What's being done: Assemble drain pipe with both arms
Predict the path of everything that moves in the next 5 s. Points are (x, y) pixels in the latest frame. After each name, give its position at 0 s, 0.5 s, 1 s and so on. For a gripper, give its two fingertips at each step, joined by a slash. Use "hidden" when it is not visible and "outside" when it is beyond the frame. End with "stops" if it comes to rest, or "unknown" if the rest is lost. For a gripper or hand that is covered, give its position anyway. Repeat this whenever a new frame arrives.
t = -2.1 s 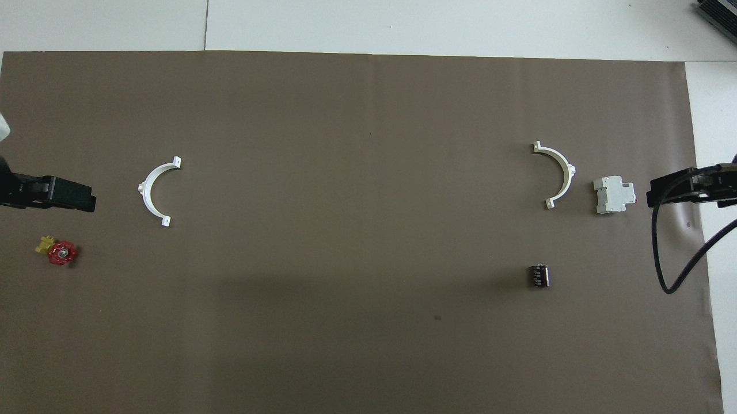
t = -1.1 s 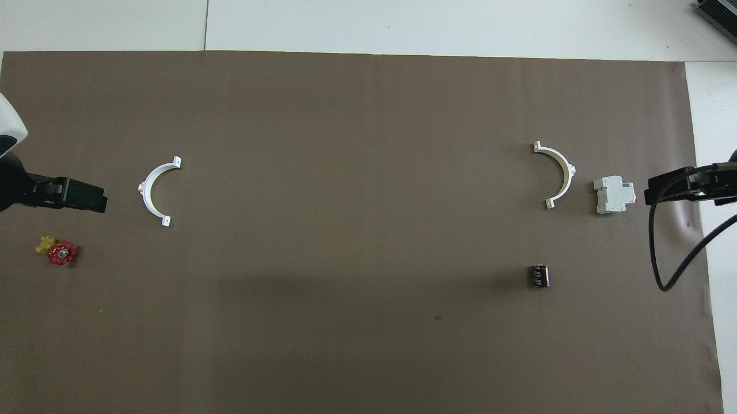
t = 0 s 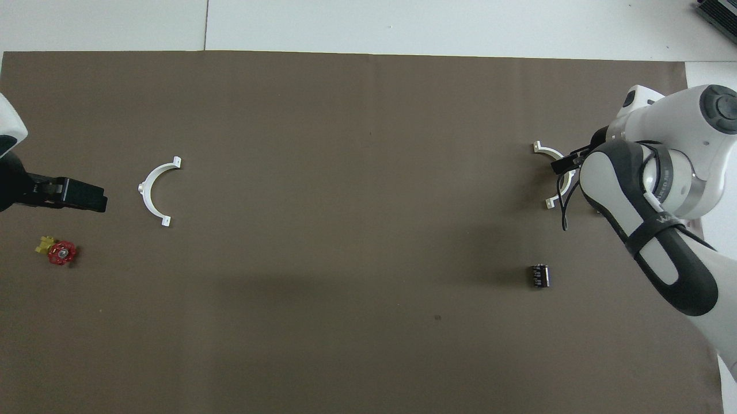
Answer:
white half-ring pipe clamp: (556, 174) (557, 174) (550, 171) (499, 168) (408, 186) (361, 210) (362, 214) stops
robot's left gripper: (95, 202)/(30, 198) (95, 202)/(30, 197) (95, 201)/(30, 197) (97, 202)/(32, 198) (99, 202)/(35, 198) (100, 202)/(37, 198) (100, 202)/(37, 198) (100, 202)/(37, 198) (100, 202)/(37, 198) (114, 197)/(55, 194) (142, 186)/(92, 189)
robot's right gripper: (593, 149)/(557, 164) (588, 162)/(561, 174) (570, 163)/(562, 167) (485, 163)/(475, 163) (401, 194)/(392, 193) (379, 209)/(369, 209) (382, 214)/(373, 214) (382, 215)/(373, 215) (388, 215)/(362, 214) (464, 178)/(416, 171) (630, 174)/(574, 164)

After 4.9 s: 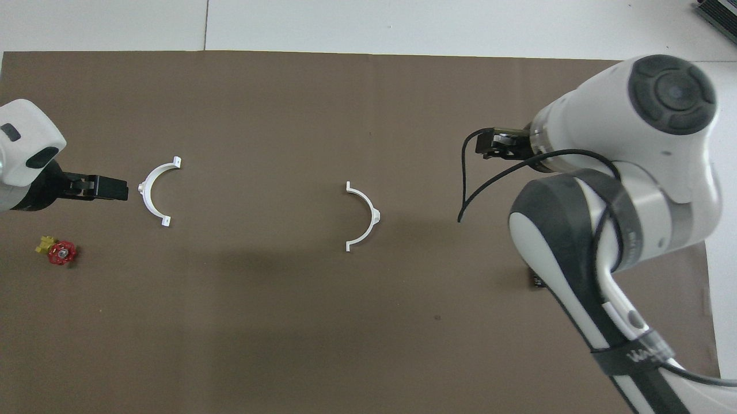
white half-ring pipe clamp: (159, 191) (159, 191) (159, 191) (159, 191) (159, 191) (160, 190) (187, 180) (222, 167) (295, 196) (313, 205) (320, 213)
robot's left gripper: (133, 186)/(80, 187) (144, 188)/(99, 194) (155, 191)/(115, 207) (161, 196)/(123, 213) (162, 198)/(126, 215) (153, 204)/(142, 209) (176, 187)/(174, 188) (254, 191)/(251, 194) (311, 220)/(308, 222) (308, 219)/(306, 221) (322, 230)/(320, 233)
robot's right gripper: (598, 166)/(543, 156) (710, 203)/(646, 195) (730, 217)/(663, 214) outside/(675, 209) outside/(678, 209) outside/(675, 209) stops

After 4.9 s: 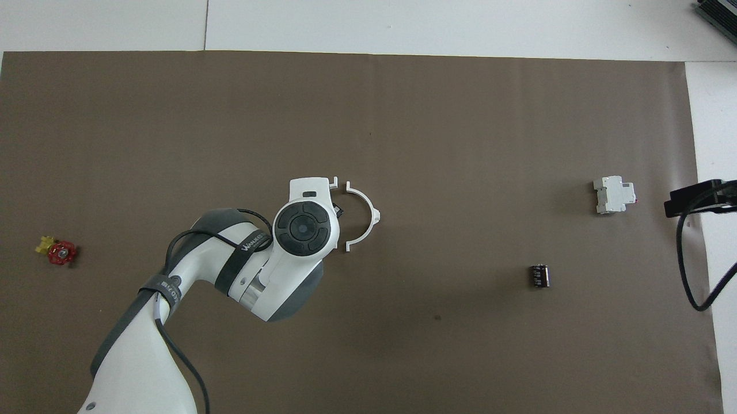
white half-ring pipe clamp: (319, 212) (329, 221) (327, 224) (323, 215) (325, 216) (325, 216) stops
robot's left gripper: (319, 228)/(317, 230) (326, 239)/(324, 241) (325, 237)/(323, 240) (323, 229)/(321, 232) (327, 232)/(325, 234) (327, 232)/(325, 234) (327, 231)/(325, 233) (327, 231)/(325, 233) (327, 231)/(325, 233) (336, 223)/(317, 242) (337, 218)/(310, 247)

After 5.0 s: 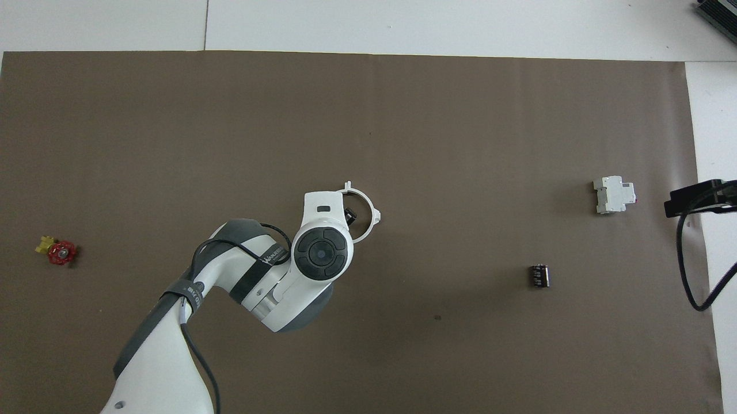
robot's left gripper: (337, 218)/(310, 248) (291, 192)/(258, 220) (217, 190)/(169, 206) (141, 194)/(88, 205) (107, 205)/(54, 206) (102, 201)/(47, 202) (88, 213)/(30, 214) (86, 217)/(26, 216) (79, 212)/(18, 212) stops

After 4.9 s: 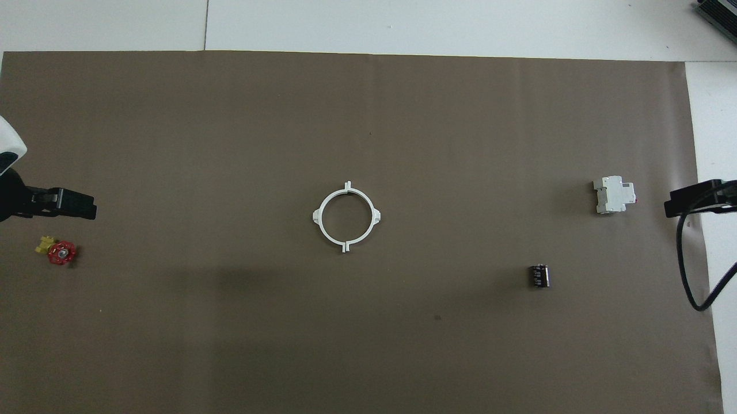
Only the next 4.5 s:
robot's left gripper: (85, 209)/(24, 208) (60, 210)/outside (59, 207)/outside (68, 201)/(2, 199) (78, 195)/(14, 193) (80, 195)/(16, 192) (81, 184)/(18, 181) stops

